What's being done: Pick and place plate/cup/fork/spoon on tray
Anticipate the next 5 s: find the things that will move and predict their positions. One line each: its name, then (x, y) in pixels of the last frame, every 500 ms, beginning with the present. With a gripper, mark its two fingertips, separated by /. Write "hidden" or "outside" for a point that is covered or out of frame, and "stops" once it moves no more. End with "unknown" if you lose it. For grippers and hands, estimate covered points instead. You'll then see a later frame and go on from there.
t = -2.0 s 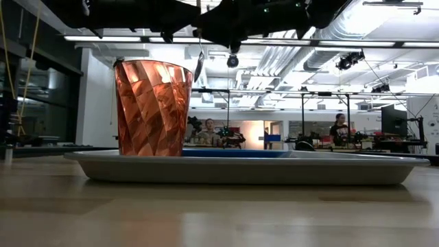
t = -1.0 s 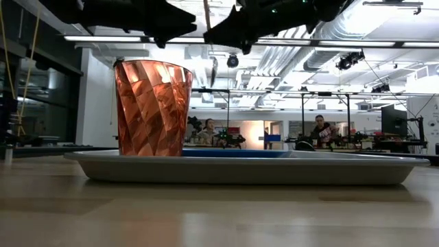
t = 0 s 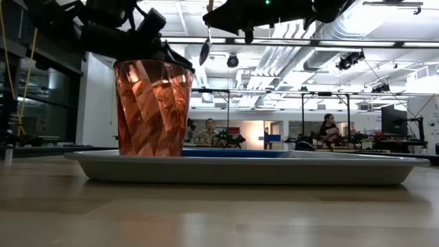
spoon with wooden handle: (209, 29) (207, 22) (206, 17) (206, 24) (191, 43) (178, 73) (186, 74) (187, 73) stops
robot's left gripper: (193, 66)/(195, 72) (202, 56)/(204, 62) (202, 48)/(206, 53) (203, 54)/(203, 55) (177, 70)/(177, 70) (152, 80)/(152, 80) (157, 78)/(157, 78) (160, 77)/(160, 78) (163, 77)/(163, 77) stops
robot's right gripper: (205, 20)/(205, 21) (203, 7)/(205, 9) (204, 6)/(205, 7) (203, 10)/(205, 12) (217, 31)/(222, 35) (222, 36)/(230, 41) (221, 56)/(228, 61) (222, 62)/(228, 66) (224, 65)/(228, 67) (224, 64)/(226, 65) (222, 61)/(225, 63)

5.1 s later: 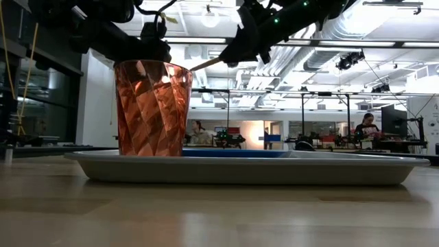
spoon with wooden handle: (189, 71) (189, 71) (189, 71) (208, 78) (244, 94) (244, 103) (250, 140) (240, 152) (233, 161) stops
robot's left gripper: (166, 78)/(166, 78) (167, 79)/(167, 79) (168, 78)/(168, 79) (171, 72)/(171, 74) (168, 51)/(170, 58) outside outside stops
robot's right gripper: (221, 59)/(224, 61) (220, 58)/(223, 60) (221, 58)/(223, 60) (228, 64)/(230, 65) (263, 74)/(264, 74) (288, 87)/(287, 90) (282, 121)/(280, 123) (279, 138)/(277, 139) (278, 139)/(277, 141) (264, 69)/(262, 73) (258, 43)/(258, 45)

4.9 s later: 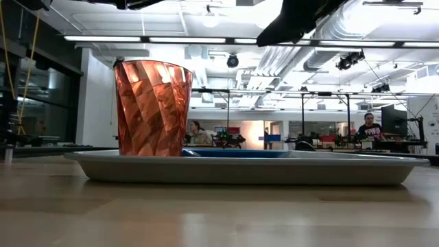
robot's right gripper: (258, 42)/(258, 45) (258, 43)/(258, 45) (258, 44)/(258, 46) (290, 78)/(288, 79) (378, 105)/(378, 105) outside outside (430, 111)/(435, 116) (430, 107)/(437, 115) outside outside

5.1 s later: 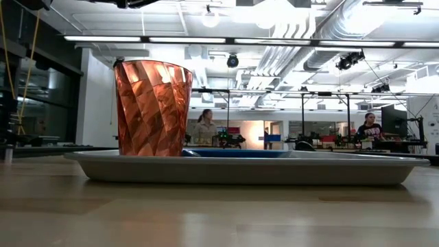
blue metallic fork: hidden hidden hidden hidden hidden (421, 89) (323, 91) (287, 125) (257, 132) (259, 165) (257, 166)
robot's right gripper: outside outside outside outside outside outside (303, 90)/(303, 90) (276, 124)/(276, 124) (251, 133)/(251, 133) (252, 168)/(252, 168) (242, 166)/(242, 166)

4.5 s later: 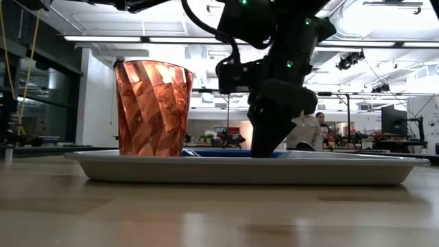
robot's left gripper: outside outside outside outside outside outside outside outside (172, 0)/outside (170, 6)/(170, 2) (137, 15)/(135, 11)
robot's right gripper: (252, 168)/(252, 168) (242, 166)/(242, 166) (245, 163)/(243, 161) (260, 130)/(256, 131) (276, 93)/(273, 98) (254, 32)/(257, 39) (245, 45)/(250, 51) stops

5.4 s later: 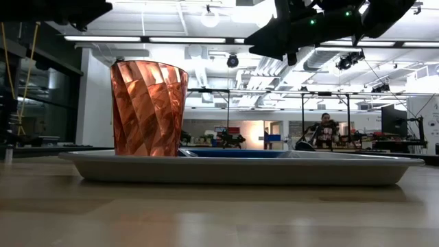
robot's left gripper: (112, 8)/(107, 2) (122, 35)/(117, 28) (122, 48)/(120, 46) (121, 60)/(120, 60) (118, 54)/(118, 54) stops
robot's right gripper: (244, 43)/(249, 50) (244, 43)/(249, 50) (244, 44)/(249, 51) (254, 40)/(258, 47) (263, 38)/(264, 41) (317, 26)/(317, 26) (340, 42)/(340, 42) (337, 74)/(337, 74) stops

